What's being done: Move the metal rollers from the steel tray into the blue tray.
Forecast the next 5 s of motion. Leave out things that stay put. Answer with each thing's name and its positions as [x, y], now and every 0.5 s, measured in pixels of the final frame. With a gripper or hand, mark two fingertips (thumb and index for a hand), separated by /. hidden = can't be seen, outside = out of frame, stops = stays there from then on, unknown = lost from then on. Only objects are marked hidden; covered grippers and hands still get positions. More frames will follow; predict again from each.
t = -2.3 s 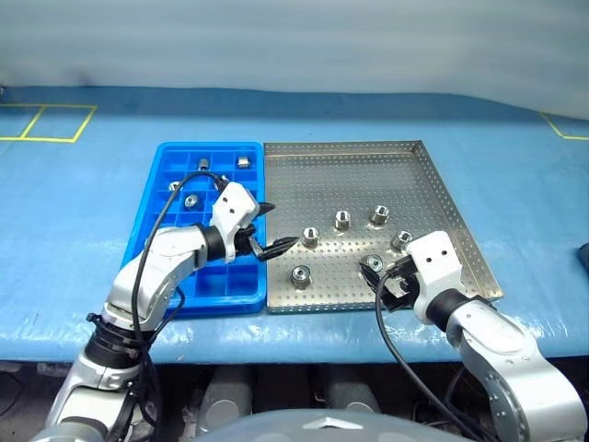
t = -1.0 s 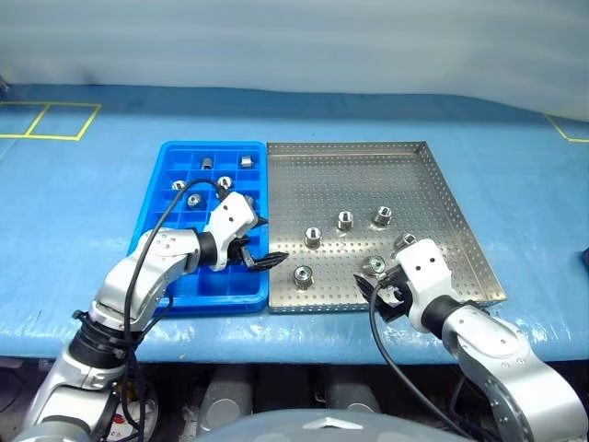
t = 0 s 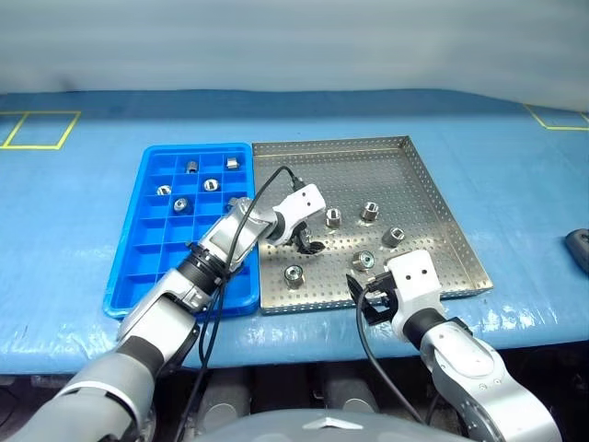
metal roller: [303, 236] [283, 212] [247, 184] [207, 201] hidden [178, 223] [166, 228] [155, 234] [159, 230] hidden hidden
metal roller: [294, 276] [294, 276] [301, 276] hidden hidden [310, 277] [302, 278] [294, 279] [272, 228] [217, 209] [204, 239]
metal roller: [333, 217] [335, 218] [342, 220] [356, 223] [361, 224] [354, 222] [343, 220] [332, 217] [337, 218] [354, 222] [362, 224]
metal roller: [363, 261] hidden hidden [392, 271] [391, 271] hidden hidden [363, 261] hidden hidden hidden
metal roller: [369, 211] [371, 211] [380, 215] [395, 220] [400, 222] [392, 219] [381, 215] [369, 211] [374, 213] [392, 219] [401, 222]
metal roller: [393, 237] [395, 237] [402, 241] [417, 249] [422, 251] [415, 248] [403, 242] [392, 237] [397, 239] [414, 248] [423, 252]
left gripper: [308, 224]/[325, 247] [283, 203]/[300, 215] [242, 177]/[260, 182] [200, 195]/[216, 196] [203, 188]/[228, 193] [256, 183]/[291, 204] [276, 228]/[294, 252] [295, 273]/[297, 299] [274, 218]/[284, 231] [214, 199]/[232, 203] [197, 229]/[219, 232]
right gripper: [346, 274]/[387, 265] [331, 265]/[370, 252] [303, 257]/[340, 238] [275, 260]/[306, 228] [277, 260]/[307, 227] [307, 270]/[341, 242] [320, 274]/[358, 253] [332, 279]/[375, 263] [313, 263]/[354, 243] [284, 251]/[317, 222] [265, 255]/[293, 222]

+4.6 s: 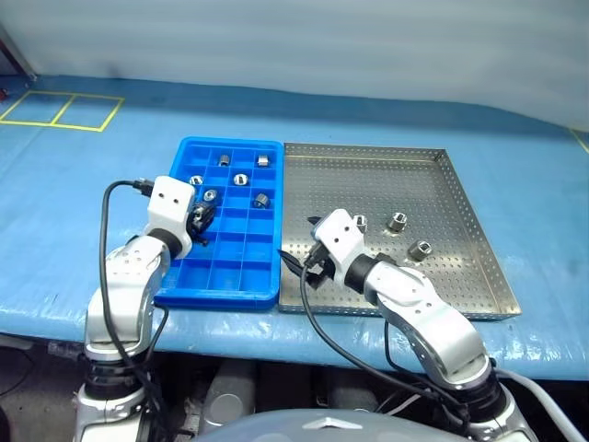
metal roller: hidden hidden hidden [155, 229] [147, 234] [148, 233] hidden hidden hidden [213, 209] [188, 218]
metal roller: [202, 214] [204, 245] hidden [180, 260] [175, 263] [175, 263] hidden hidden hidden [228, 241] [207, 249]
metal roller: [359, 224] [363, 225] [360, 224] [338, 219] [326, 222] [321, 193] [263, 197] [213, 226] [202, 248] [191, 265] [170, 278]
metal roller: hidden hidden hidden [363, 261] [357, 258] [357, 258] hidden hidden hidden [411, 287] [389, 275]
metal roller: [398, 221] [401, 223] [398, 221] [375, 213] [363, 209] [363, 209] [384, 217] [408, 226] [424, 235] [428, 238] [402, 226]
metal roller: [420, 250] [423, 252] [420, 251] [398, 239] [386, 234] [387, 234] [407, 244] [430, 257] [446, 267] [455, 274] hidden
left gripper: [196, 203]/[215, 207] [197, 235]/[220, 238] [239, 189]/[275, 209] [306, 193]/[338, 207] [324, 209]/[346, 222] [319, 183]/[340, 196] [259, 185]/[282, 201] [206, 215]/[234, 229] [196, 236]/[228, 246] [208, 223]/[246, 239] [261, 225]/[293, 253]
right gripper: [277, 250]/[307, 218] [262, 256]/[290, 223] [301, 264]/[334, 237] [334, 270]/[375, 252] [341, 271]/[384, 256] [325, 259]/[366, 240] [281, 256]/[313, 226] [253, 265]/[277, 226] [247, 268]/[272, 229] [259, 266]/[285, 231] [304, 263]/[332, 243]

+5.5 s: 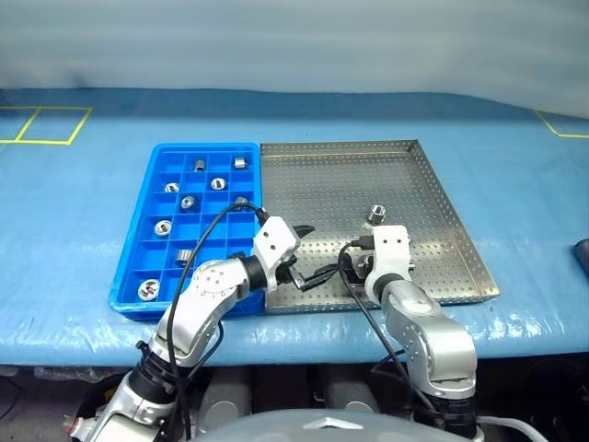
metal roller: [163, 227] [183, 220] [209, 212] [236, 203] [240, 202] [205, 211] [179, 221] stops
metal roller: [185, 257] [202, 251] [224, 243] [248, 236] [252, 235] hidden [195, 252] stops
metal roller: [148, 290] hidden hidden hidden hidden [185, 266] [163, 280] stops
metal roller: [366, 263] [337, 250] [301, 232] [274, 219] [283, 218] hidden [223, 228] stops
metal roller: [376, 214] [397, 224] [424, 237] [453, 251] [459, 254] hidden hidden hidden hidden hidden [363, 204]
left gripper: [315, 228]/[340, 266] [286, 224]/[317, 255] [251, 217]/[288, 241] [224, 211]/[264, 232] [248, 205]/[286, 230] [278, 210]/[313, 236] [300, 217]/[334, 247] [303, 218]/[337, 248] [301, 218]/[335, 247] [300, 217]/[334, 247] [290, 222]/[324, 249]
right gripper: [350, 259]/[379, 255] [325, 248]/[348, 242] [289, 231]/[309, 223] [260, 219]/[283, 207] [296, 200]/[331, 185] [373, 188]/[417, 188] [376, 199]/[420, 202] [368, 207]/[412, 211] [384, 204]/[425, 209] [381, 209]/[412, 210] [352, 202]/[374, 198]

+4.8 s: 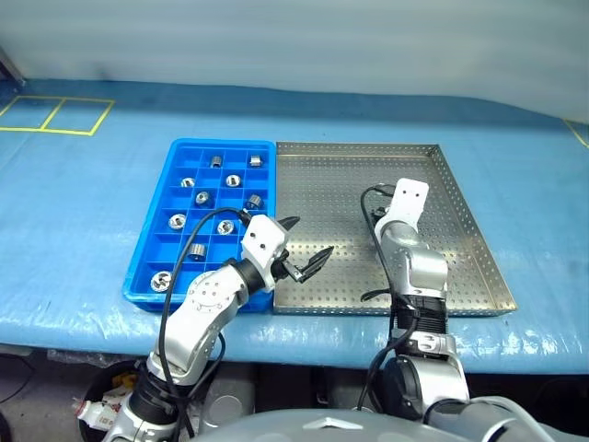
metal roller: [178, 221] [183, 219] [190, 216] [195, 214] [186, 218] [170, 224] [167, 226] [169, 225] [180, 220] [202, 213] [222, 206]
metal roller: [197, 251] [202, 249] [209, 247] [214, 245] hidden [191, 254] [188, 256] [190, 254] [199, 251] [218, 244] [236, 238]
metal roller: [161, 281] [165, 279] [168, 277] hidden [168, 277] [155, 286] [153, 288] [154, 286] [156, 285] hidden [199, 260]
metal roller: [225, 227] [230, 225] [238, 224] [246, 223] [238, 224] [224, 227] [221, 228] [223, 227] [232, 225] [252, 221] [271, 219]
metal roller: [386, 216] [317, 201] [273, 215] [274, 250] [262, 255] hidden hidden hidden hidden [266, 253] hidden
metal roller: hidden hidden [426, 255] [435, 258] [429, 254] [415, 246] [409, 243] [379, 225] [323, 212] [265, 224] [255, 252]
left gripper: [300, 217]/[334, 247] [264, 231]/[297, 260] [238, 242]/[270, 271] [243, 243]/[274, 273] [271, 236]/[300, 270] [298, 234]/[326, 270] [304, 237]/[331, 273] [289, 229]/[320, 261] [255, 225]/[289, 251] [214, 237]/[251, 261] [206, 250]/[242, 276]
right gripper: [375, 213]/[399, 211] [305, 202]/[326, 194] [260, 218]/[279, 206] [272, 242]/[297, 230] [332, 213]/[372, 205] [390, 231]/[422, 231] [395, 236]/[422, 237] [366, 221]/[390, 218] [311, 213]/[331, 202] [254, 232]/[272, 215] [245, 261]/[265, 243]

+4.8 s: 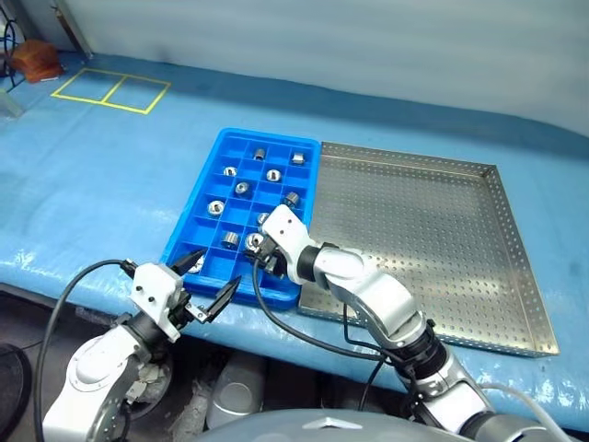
metal roller: [215, 208] [227, 205] [218, 207] [190, 215] stops
metal roller: [230, 240] [240, 237] [233, 239] [208, 246] stops
metal roller: [265, 219] [275, 218] [267, 220] [242, 223] [243, 223] [243, 223] [274, 177] [366, 244] [366, 253] [366, 261] [366, 261]
metal roller: hidden hidden [288, 250] [265, 251] [265, 252] [253, 231] [291, 168] [379, 239] [386, 229] [407, 237] [401, 245]
metal roller: [255, 242] [255, 264] [249, 273] [226, 278] stops
left gripper: [205, 250]/[241, 276] [212, 248]/[247, 275] [231, 238]/[262, 270] [237, 238]/[268, 270] stops
right gripper: [245, 251]/[263, 234] [248, 268]/[271, 246] [264, 255]/[295, 226] [281, 257]/[309, 228] [277, 261]/[308, 232] [277, 261]/[308, 232] [276, 262]/[306, 232] [276, 261]/[305, 231] [276, 259]/[304, 230] stops
hand on the right: outside outside outside [287, 211]/[276, 208] [265, 256]/[240, 244] [256, 242]/[240, 232] [285, 170]/[280, 165] [377, 239]/[364, 236] [373, 234]/[371, 228] [401, 250]/[397, 231] [466, 319]/[457, 300]

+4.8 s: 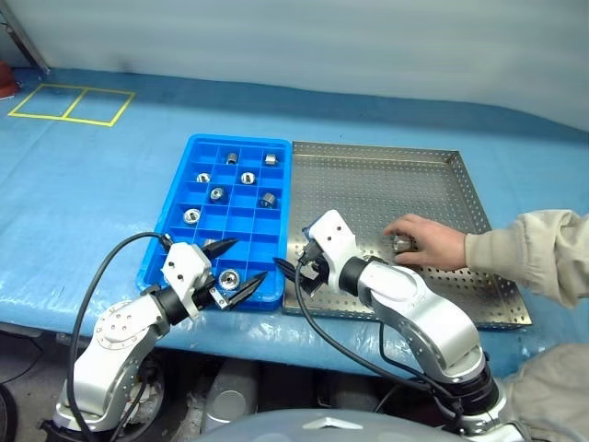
metal roller: [191, 215] [191, 215] [183, 219] [176, 222] [174, 223] [191, 217] [223, 207] [239, 202] [232, 203] [200, 213] [178, 222]
metal roller: [209, 246] [209, 246] hidden [193, 253] hidden [219, 244] [237, 239] [251, 236] [245, 237] hidden hidden
metal roller: hidden [172, 274] [167, 278] [161, 282] [159, 283] [174, 274] [200, 261] [214, 255] [209, 256] [182, 270] hidden
metal roller: [366, 261] [366, 261] [359, 265] [353, 263] [351, 262] hidden [403, 288] [406, 290] hidden [361, 264] [355, 266]
metal roller: [402, 244] [400, 246] hidden [382, 241] [369, 222] [313, 205] [276, 209] [285, 216] [281, 218] [249, 219] [229, 221]
metal roller: [228, 278] [228, 278] hidden hidden [218, 282] [230, 278] [252, 273] [263, 270] [259, 271] [236, 277] [221, 281]
left gripper: [238, 239]/[268, 271] [241, 241]/[271, 274] [260, 239]/[283, 275] [265, 239]/[289, 276] [251, 237]/[277, 270] [214, 239]/[247, 266] [195, 238]/[233, 263] [203, 233]/[241, 259] [221, 232]/[256, 261] [239, 231]/[269, 262] [248, 231]/[275, 262]
right gripper: [273, 258]/[302, 229] [273, 251]/[306, 227] [346, 203]/[386, 196] [362, 227]/[391, 223] [357, 218]/[380, 213] [301, 204]/[322, 195] [265, 209]/[284, 198] [273, 215]/[293, 205] [295, 214]/[322, 202] [328, 237]/[362, 227] [341, 266]/[366, 255]
hand on the right: [397, 259]/[384, 233] [571, 409]/[567, 400] outside outside outside outside outside outside outside outside outside

